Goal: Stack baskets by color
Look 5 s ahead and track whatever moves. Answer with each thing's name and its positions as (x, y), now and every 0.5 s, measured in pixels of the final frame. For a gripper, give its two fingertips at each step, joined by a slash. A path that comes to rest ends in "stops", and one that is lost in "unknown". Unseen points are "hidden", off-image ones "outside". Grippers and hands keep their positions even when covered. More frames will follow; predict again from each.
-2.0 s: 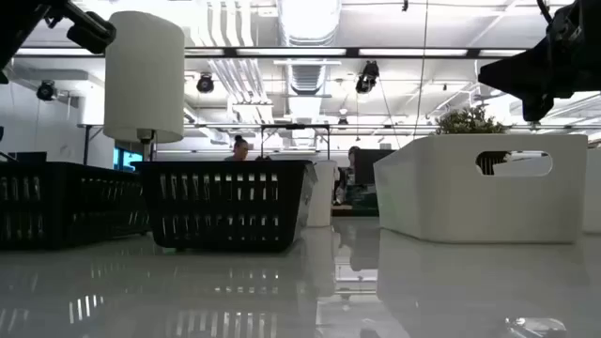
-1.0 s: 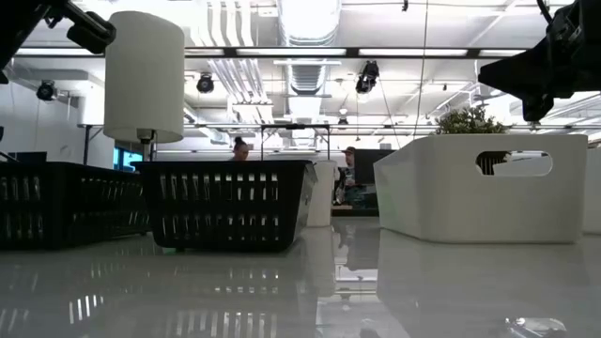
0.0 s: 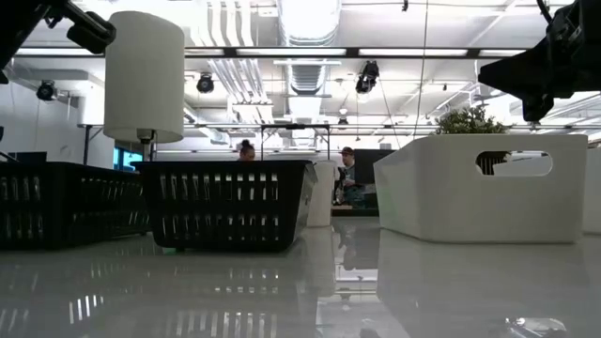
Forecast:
robot's right gripper: (484, 76)/(483, 80) (484, 76)/(483, 80) (484, 76)/(483, 80) (484, 63)/(483, 69) (486, 47)/(485, 53) (498, 8)/(495, 14) outside outside outside outside outside

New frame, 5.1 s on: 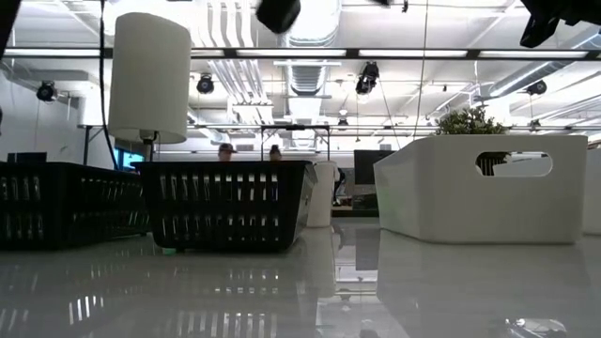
white plastic basket with handle cutouts: (481, 188) (481, 188) (481, 188) (481, 188) (468, 177) (402, 122) (337, 67) (281, 37) (264, 106) (262, 127) (259, 148)
robot's left gripper: (389, 14)/(389, 14) (400, 123)/(400, 123) (402, 119)/(409, 114) (373, 148)/(402, 131) (368, 166)/(395, 153) (384, 184)/(386, 183) (402, 107)/(402, 107) (285, 41)/(285, 41) (279, 99)/(279, 99) (276, 142)/(276, 142) (280, 135)/(280, 135)

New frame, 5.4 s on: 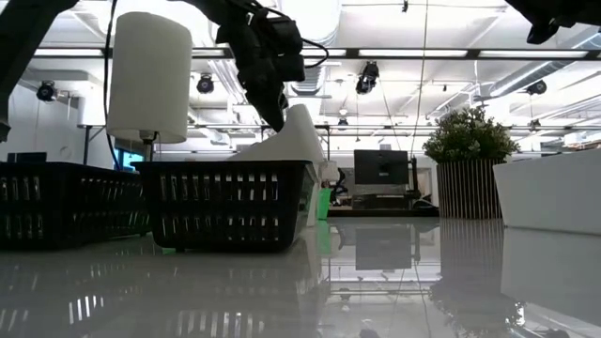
white plastic basket with handle cutouts: (257, 164) (257, 164) (257, 164) (257, 164) (255, 158) (244, 130) (249, 138) (255, 155) (253, 160) (253, 162) (258, 141)
robot's left gripper: (282, 135)/(280, 133) (281, 93)/(277, 87) (261, 132)/(257, 128) (270, 149)/(268, 147) (267, 150)/(267, 150) (260, 94)/(260, 94) (267, 129)/(267, 129) (257, 122)/(257, 122) (222, 109)/(217, 104) (243, 164)/(238, 166) (255, 149)/(255, 149)
robot's right gripper: outside outside outside outside outside outside outside outside (498, 3)/(496, 7) (498, 6)/(495, 10) (496, 9)/(494, 13)

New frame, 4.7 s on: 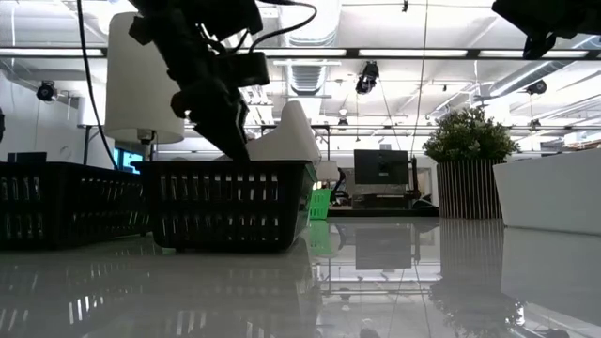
white plastic basket with handle cutouts: (253, 162) (262, 127) (242, 117) (250, 132) (248, 151) (244, 173) (242, 183) stops
robot's left gripper: (249, 164)/(247, 165) (257, 117)/(257, 117) (238, 111)/(238, 111) (240, 121)/(240, 121) (244, 140)/(244, 140) (243, 144)/(241, 143) (252, 119)/(249, 114) (250, 82)/(249, 75) (254, 53)/(255, 46) (234, 75)/(234, 70) (235, 58)/(237, 57)
robot's right gripper: (498, 6)/(495, 11) (496, 9)/(493, 14) (496, 10)/(493, 15) (494, 14)/(491, 19) (493, 16)/(491, 21) (493, 17)/(490, 22) (493, 21)/(490, 25) (486, 41)/(484, 46) (459, 31)/(457, 36) (430, 12)/(428, 18) (362, 7)/(361, 13)

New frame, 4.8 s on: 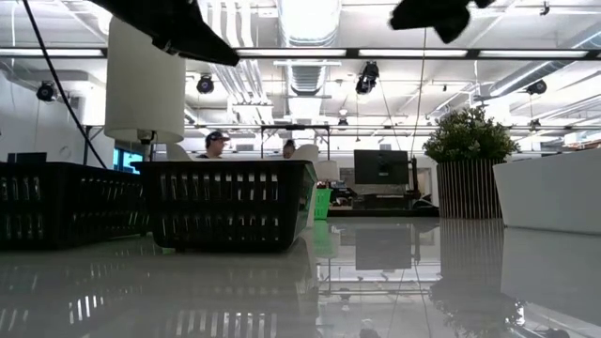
black slotted basket: (224, 206) (224, 206) (224, 206) (224, 206) (242, 205) (299, 114) (440, 42) (545, 38) hidden hidden hidden
robot's left gripper: (235, 60)/(236, 58) (233, 65)/(235, 63) (240, 44)/(242, 41) (243, 36)/(245, 34) (244, 32)/(247, 29) (246, 26)/(250, 22) (248, 12)/(252, 8) stops
robot's right gripper: (393, 11)/(392, 16) (341, 19)/(335, 29) (347, 141)/(324, 130) (325, 164)/(305, 156) (313, 162)/(312, 162) (318, 57)/(318, 57) outside outside outside outside outside

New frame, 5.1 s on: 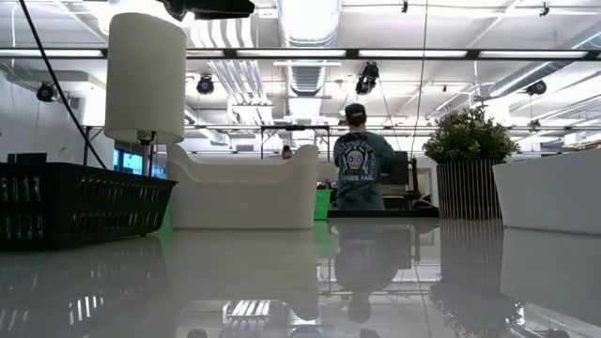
robot's left gripper: (248, 11)/(252, 7) (248, 11)/(252, 7) (248, 11)/(251, 8) (247, 14)/(251, 11) (247, 16)/(251, 12) (219, 75)/(221, 69) (227, 63)/(230, 56) (313, 86)/(320, 83) (325, 151)/(326, 153) (320, 174)/(323, 177) (322, 179)/(326, 182)
robot's right gripper: outside outside outside outside outside outside outside outside (500, 13)/(499, 14) (501, 20)/(499, 20) (501, 20)/(499, 20)

